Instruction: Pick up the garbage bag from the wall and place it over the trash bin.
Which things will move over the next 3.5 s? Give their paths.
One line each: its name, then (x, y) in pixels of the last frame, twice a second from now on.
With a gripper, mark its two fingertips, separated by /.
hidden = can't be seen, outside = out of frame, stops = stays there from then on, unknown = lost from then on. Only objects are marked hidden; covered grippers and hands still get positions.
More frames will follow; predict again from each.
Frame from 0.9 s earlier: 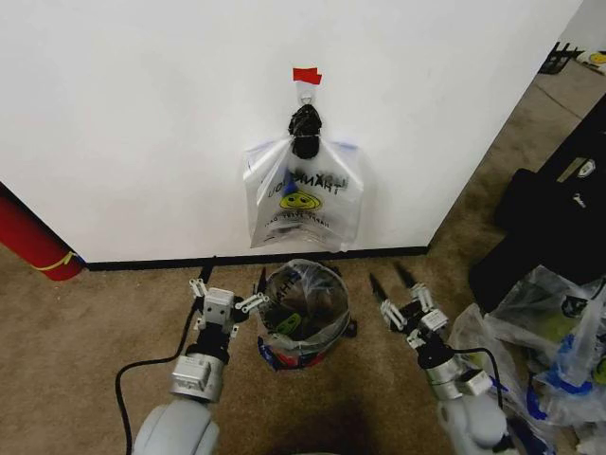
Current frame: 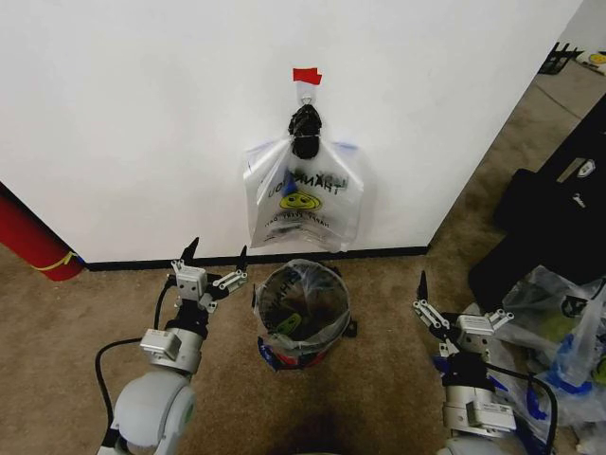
robot's left gripper: (199, 240)/(243, 246) (195, 239)/(238, 244) (198, 241)/(241, 246) (195, 240)/(240, 247) (201, 238)/(246, 246) (200, 244)/(246, 252) (209, 247)/(253, 255) (175, 239)/(220, 245)
robot's right gripper: (483, 279)/(427, 276) (471, 277)/(416, 276) (455, 276)/(404, 276) (448, 275)/(399, 277) (446, 269)/(396, 271) (439, 271)/(391, 273) (431, 276)/(384, 280) (407, 285)/(364, 292)

